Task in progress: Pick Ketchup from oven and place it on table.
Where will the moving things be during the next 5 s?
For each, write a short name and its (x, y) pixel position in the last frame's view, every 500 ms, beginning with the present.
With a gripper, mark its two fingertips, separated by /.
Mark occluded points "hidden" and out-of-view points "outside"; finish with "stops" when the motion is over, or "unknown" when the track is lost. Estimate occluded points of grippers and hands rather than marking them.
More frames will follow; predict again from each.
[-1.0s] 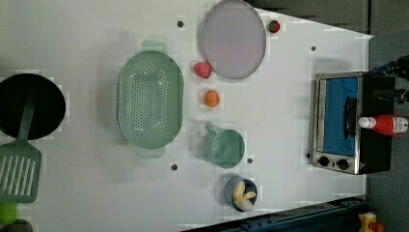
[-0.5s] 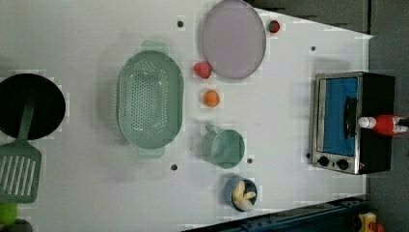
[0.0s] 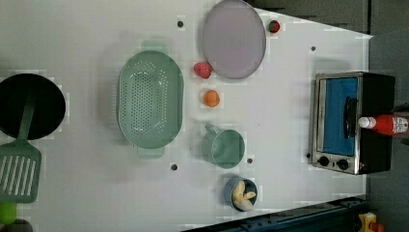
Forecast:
red ketchup bottle: (387, 124) (387, 124) (387, 124) (387, 124) (389, 123) (392, 119) (388, 100) (367, 91) (303, 109) (281, 115) (263, 114)
black robot gripper: (394, 113)/(405, 138) (396, 115)/(402, 145) (394, 114)/(398, 142) (392, 113)/(394, 138) (391, 111)/(393, 135) (391, 107)/(393, 130) (387, 84)/(396, 109) (364, 75)/(379, 99) (293, 100)/(310, 118) (269, 107)/(286, 124) (270, 94)/(283, 115)

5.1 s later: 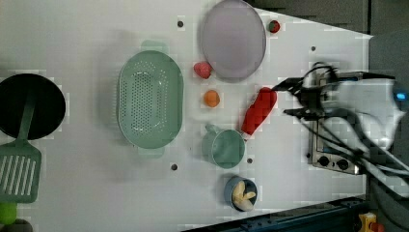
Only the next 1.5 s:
black robot gripper: (272, 89)/(284, 112) (363, 52)/(370, 81) (370, 66)/(380, 96) (376, 81)/(390, 112)

